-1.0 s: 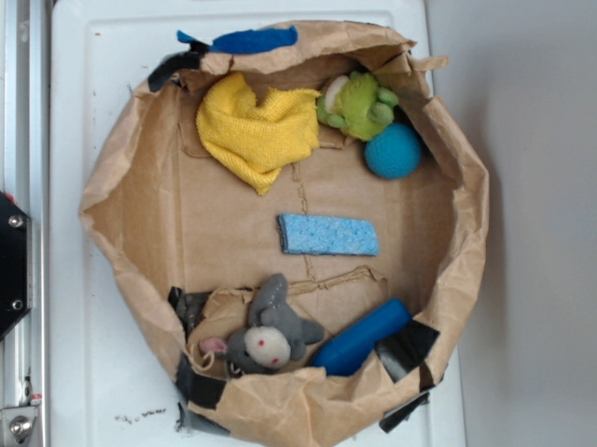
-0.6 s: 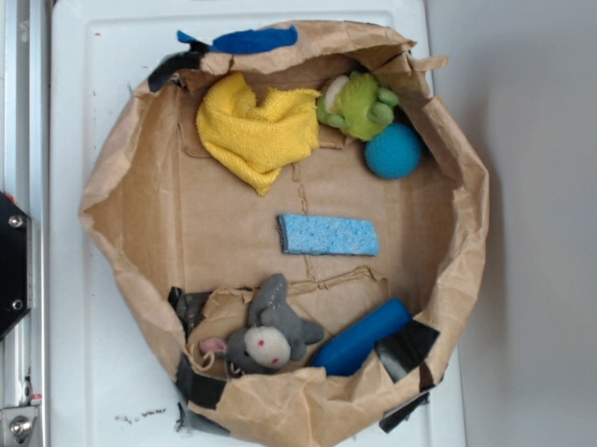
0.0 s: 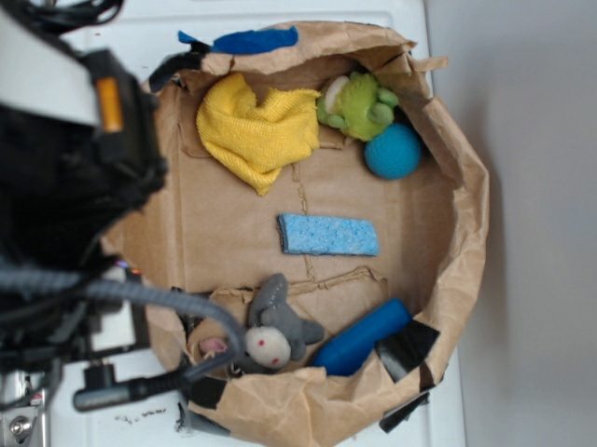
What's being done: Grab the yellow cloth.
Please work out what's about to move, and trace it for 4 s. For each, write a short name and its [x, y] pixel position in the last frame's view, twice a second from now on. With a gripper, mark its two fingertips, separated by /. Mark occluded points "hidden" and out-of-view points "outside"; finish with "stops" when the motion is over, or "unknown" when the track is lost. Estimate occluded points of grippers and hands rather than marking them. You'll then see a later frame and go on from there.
black robot gripper: [61, 203]/[149, 194] [47, 191]/[140, 200] [51, 189]/[143, 198] [173, 164]/[269, 178] [247, 168]/[331, 182] [216, 148]/[296, 165] [224, 128]/[296, 142] [245, 122]/[293, 133] [266, 117]/[291, 123]

